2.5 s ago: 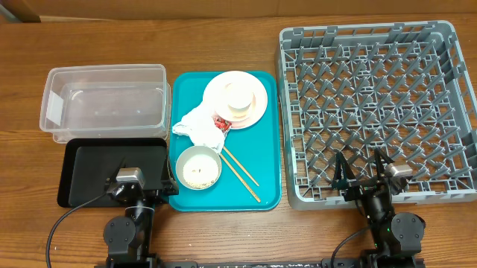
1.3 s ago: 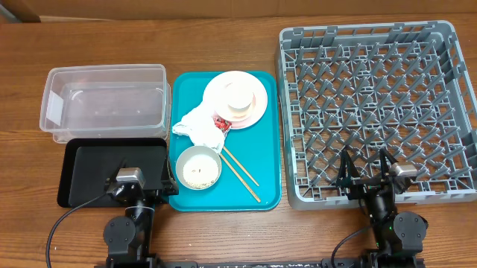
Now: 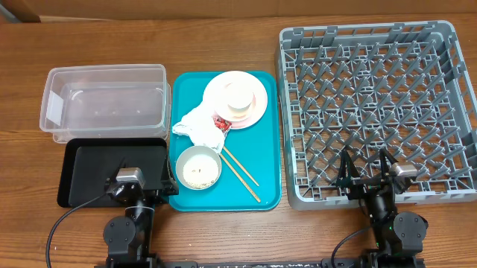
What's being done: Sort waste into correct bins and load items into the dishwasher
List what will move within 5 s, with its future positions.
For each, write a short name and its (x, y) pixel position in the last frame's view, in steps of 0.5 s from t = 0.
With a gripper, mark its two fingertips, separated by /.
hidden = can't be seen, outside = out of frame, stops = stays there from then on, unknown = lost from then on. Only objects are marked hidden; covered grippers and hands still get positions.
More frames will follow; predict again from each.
robot's left gripper: (128, 159)/(166, 156) (128, 159)/(166, 156) (128, 159)/(166, 156) (128, 159)/(166, 156) (128, 159)/(166, 156) (128, 158)/(167, 156) (123, 151)/(166, 154) (127, 129)/(170, 126) (172, 119)/(173, 119) (194, 122)/(211, 119) (199, 134)/(215, 129)

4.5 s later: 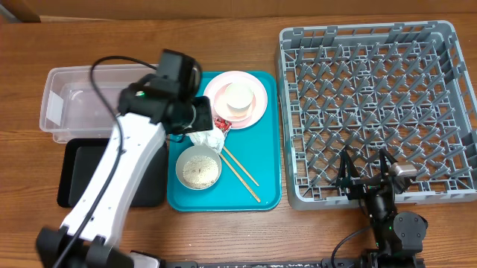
crumpled white napkin: (200, 127) (200, 127) (202, 130) (204, 126) (192, 105) (140, 100) (137, 107) (133, 114) (132, 114) stops
red foil wrapper: (216, 124) (216, 124) (216, 124) (214, 124) (206, 122) stops
robot's left gripper: (194, 122)/(211, 119) (199, 134)/(215, 129) (203, 140)/(212, 137) (208, 131)/(208, 131) (193, 98)/(193, 98) (125, 94)/(125, 94) (126, 105)/(127, 105) (125, 113)/(143, 104) (160, 107)/(186, 97) (214, 114)/(218, 114) (212, 123)/(223, 123)

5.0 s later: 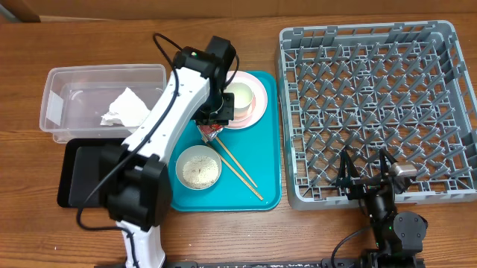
red foil wrapper: (206, 122) (206, 122) (206, 122) (206, 122) (206, 126) (206, 127) (204, 129) (190, 113) (172, 93) (150, 101) (128, 109)
robot's left gripper: (212, 123)/(223, 123) (188, 120)/(205, 115) (191, 111)/(203, 104) (192, 112)/(203, 105) (194, 116)/(201, 112) (194, 117)/(200, 113) (195, 119)/(198, 117) (194, 109)/(194, 109) (162, 76)/(162, 76) (105, 92)/(105, 92) (97, 104)/(102, 98)

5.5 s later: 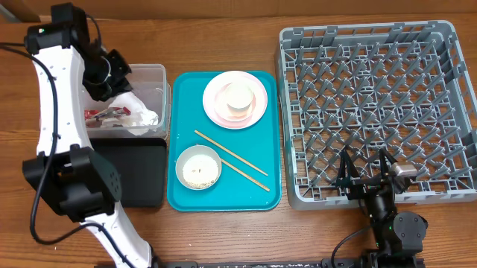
grey bowl: (198, 167) (198, 167) (198, 167) (198, 167) (198, 167) (198, 167) (198, 167) (198, 167) (199, 169) (201, 170) (184, 168)
white rice: (200, 171) (200, 171) (200, 171) (200, 171) (200, 171) (200, 171) (200, 171) (200, 171) (200, 173) (201, 173) (185, 170)
robot's left gripper: (135, 89)/(136, 88) (176, 105)/(178, 104) (225, 125)/(230, 126) (226, 145)/(230, 145) (223, 163)/(228, 164) (226, 166)/(233, 166) (221, 166)/(228, 167) (219, 169)/(227, 170) (221, 172)/(224, 172) (222, 176)/(222, 176) (211, 166)/(211, 166)

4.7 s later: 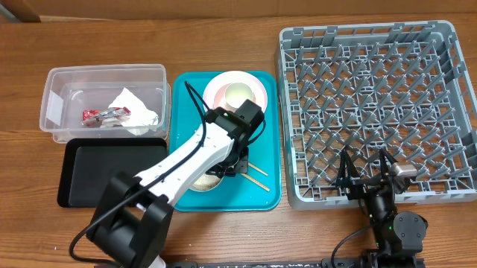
grey bowl: (201, 170) (167, 167) (136, 166) (124, 160) (120, 151) (115, 150) (108, 148) (102, 145) stops
white rice: (202, 173) (168, 169) (137, 168) (124, 162) (119, 156) (115, 168) (112, 182) stops
robot's left gripper: (224, 172)/(225, 172) (191, 162)/(191, 162) (153, 158)/(153, 158) (135, 143)/(135, 143) (130, 137)/(130, 136) (112, 141)/(112, 141) (99, 147)/(99, 147) stops

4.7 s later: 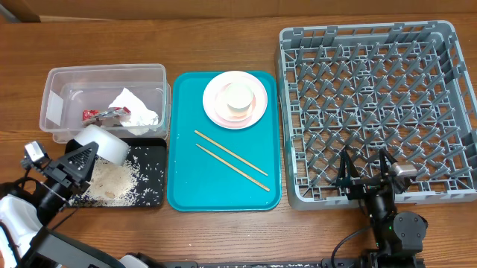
grey bowl: (102, 145) (104, 147) (107, 151) (137, 146) (182, 159) (198, 173) (197, 176) stops
robot's left gripper: (96, 144)/(96, 144) (98, 145)/(98, 145) (104, 152)/(104, 152) (139, 126)/(139, 126) (216, 159)/(216, 159) (219, 177)/(219, 177) (211, 176)/(220, 176) (215, 166)/(221, 167) (215, 118)/(221, 117) (172, 102)/(175, 101) (92, 133)/(127, 103)
robot's right gripper: (345, 151)/(381, 149) (345, 151)/(381, 149) (345, 151)/(381, 149) (345, 151)/(381, 149) (345, 151)/(381, 149) (345, 151)/(381, 149) (345, 151)/(381, 149) (345, 151)/(381, 149) (345, 151)/(381, 149) (344, 151)/(380, 147) (331, 159)/(364, 148)

